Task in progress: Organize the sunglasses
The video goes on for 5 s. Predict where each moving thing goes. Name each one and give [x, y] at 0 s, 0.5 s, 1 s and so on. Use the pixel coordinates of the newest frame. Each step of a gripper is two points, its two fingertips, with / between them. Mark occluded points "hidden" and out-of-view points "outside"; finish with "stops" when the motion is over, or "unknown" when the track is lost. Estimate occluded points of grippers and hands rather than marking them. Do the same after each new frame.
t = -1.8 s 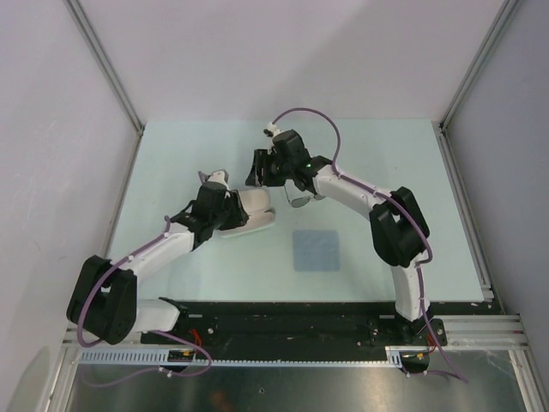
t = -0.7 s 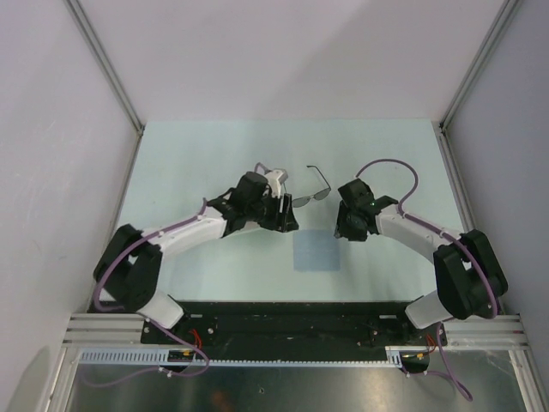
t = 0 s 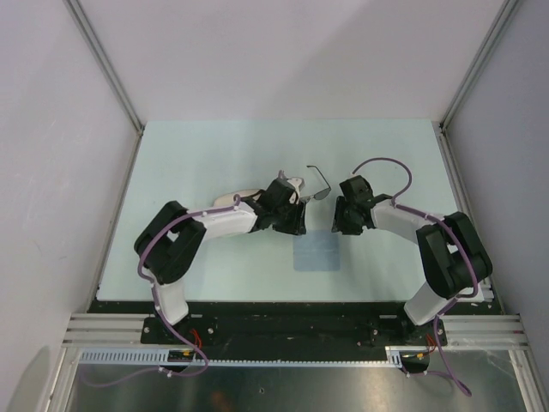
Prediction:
robot's left gripper: [294, 229]/[305, 232] [296, 229]/[305, 231] [297, 231]/[300, 232] [298, 231]/[298, 231] [299, 229]/[299, 229] [298, 240]/[298, 240] [300, 247]/[300, 247] [300, 253]/[300, 253] [299, 254]/[299, 254] [293, 251]/[302, 258] [301, 244]/[303, 246]
robot's right gripper: [333, 230]/[343, 232] [330, 230]/[339, 231] [333, 231]/[334, 231] [334, 231]/[334, 231] [334, 232]/[334, 232] [334, 240]/[334, 240] [333, 246]/[333, 246] [334, 252]/[334, 252] [333, 255]/[333, 255] [331, 256]/[335, 256] [327, 247]/[328, 247]

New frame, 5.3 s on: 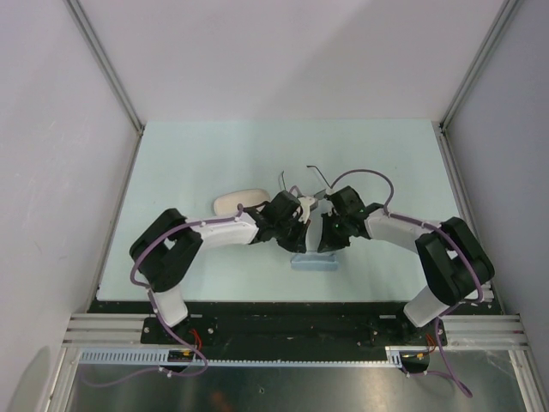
robot's left gripper: [305, 250]/[305, 250] [304, 251]/[304, 251] [303, 252]/[303, 252] [293, 251]/[301, 255] [286, 255]/[297, 258] [290, 260]/[299, 262] [292, 259]/[300, 260] [292, 259]/[299, 260] [294, 258]/[298, 259] stops
robot's right gripper: [319, 250]/[319, 250] [316, 255]/[316, 255] [318, 261]/[318, 261] [326, 258]/[334, 259] [333, 254]/[342, 255] [334, 259]/[342, 260] [333, 260]/[336, 260] [332, 260]/[333, 261] [331, 261]/[332, 261] stops

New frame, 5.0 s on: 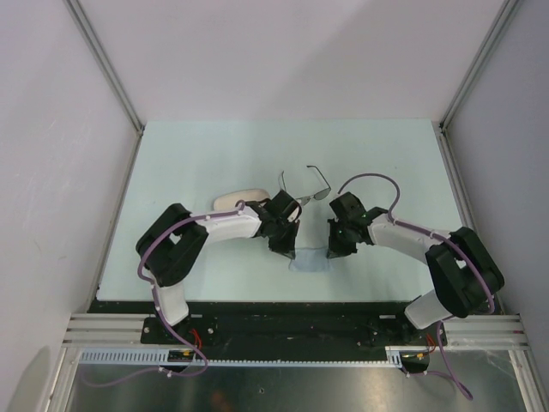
blue cleaning cloth: [310, 260] [298, 243] [279, 223] [262, 216] [248, 214] [249, 218] [249, 222] [248, 227] stops
robot's left gripper: [294, 256]/[294, 256] [288, 241]/[288, 241] [269, 221]/[269, 221] [243, 210]/[243, 210] [228, 210]/[228, 210] [231, 215]/[231, 215] [229, 224]/[229, 224] [229, 230]/[229, 230] stops
robot's right gripper: [328, 256]/[328, 256] [317, 238]/[317, 238] [293, 215]/[293, 215] [264, 199]/[264, 199] [269, 210]/[269, 210] [268, 213]/[268, 213] [268, 221]/[268, 221] [269, 225]/[269, 225] stops

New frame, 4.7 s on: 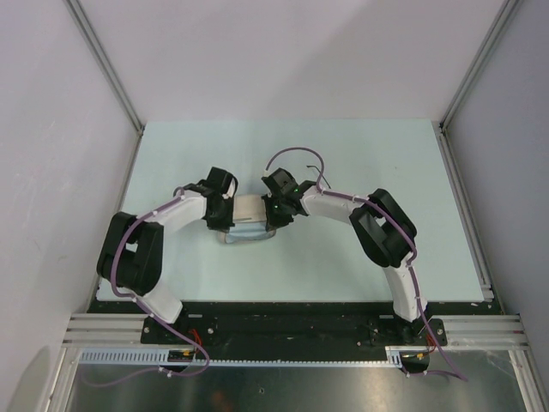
robot's left gripper: [226, 230]/[226, 230] [226, 234]/[227, 234] [221, 232]/[229, 232] [238, 233]/[240, 233] [235, 234]/[237, 234] [234, 235]/[236, 235] [235, 235]/[236, 235] [235, 235]/[236, 235] [235, 235]/[236, 235] [234, 234]/[238, 234] [236, 224]/[240, 224]
robot's right gripper: [269, 229]/[269, 229] [269, 228]/[269, 228] [269, 228]/[269, 228] [269, 228]/[269, 228] [269, 228]/[269, 228] [268, 227]/[273, 226] [270, 225]/[270, 225] [267, 231]/[267, 231] [273, 228]/[274, 228] [271, 222]/[273, 221] [276, 207]/[282, 206]

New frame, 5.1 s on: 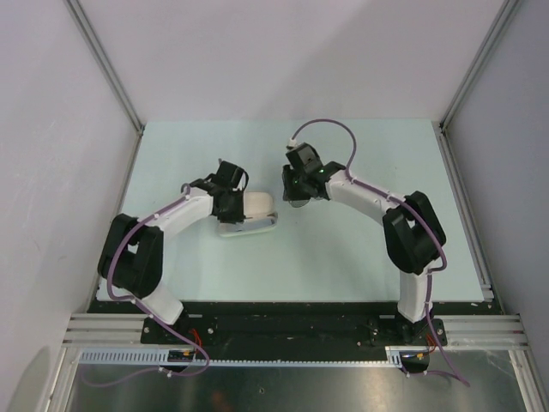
dark aviator sunglasses: [307, 190] [307, 190] [307, 190] [308, 183] [305, 172] [299, 160] [292, 153] [285, 165] [288, 166] [288, 166] [285, 172]
robot's left gripper: [235, 221]/[241, 221] [215, 188]/[244, 188] [208, 181]/[238, 178] [205, 175]/[234, 172] [196, 157]/[225, 151] [249, 127]/[263, 140] [274, 151]/[280, 168] [277, 158]/[282, 172] [262, 149]/[272, 153] [282, 167]/[283, 171] [290, 168]/[288, 171]
robot's right gripper: [286, 198]/[292, 197] [323, 168]/[334, 166] [323, 181]/[329, 179] [324, 180]/[324, 180] [324, 145]/[324, 145] [313, 119]/[313, 119] [297, 119]/[297, 119] [281, 129]/[281, 129] [290, 128]/[290, 128] [290, 124]/[290, 124] [283, 131]/[283, 131]

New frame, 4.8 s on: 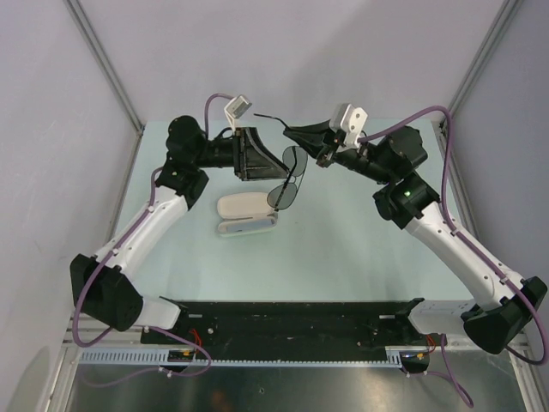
dark aviator sunglasses: [286, 171] [282, 176] [282, 173] [282, 172] [286, 172] [287, 170] [287, 170] [287, 172] [287, 170] [287, 157] [287, 155]
robot's left gripper: [289, 169]/[287, 173] [292, 168]/[289, 170] [297, 174]/[294, 172] [297, 176]/[296, 174] [299, 175]/[298, 173] [296, 171]/[296, 168] [296, 171]/[296, 168] [297, 170]/[297, 167] [297, 169]/[297, 166] [297, 154]/[296, 152] [297, 153]/[296, 152]
robot's right gripper: [285, 129]/[285, 129] [280, 134]/[280, 134] [280, 131]/[280, 131] [278, 129]/[278, 129] [275, 140]/[285, 120] [311, 117]/[326, 100] [281, 110]/[292, 92] [279, 147]/[287, 123] [292, 144]/[303, 126] [304, 156]/[311, 148] [297, 156]/[301, 151]

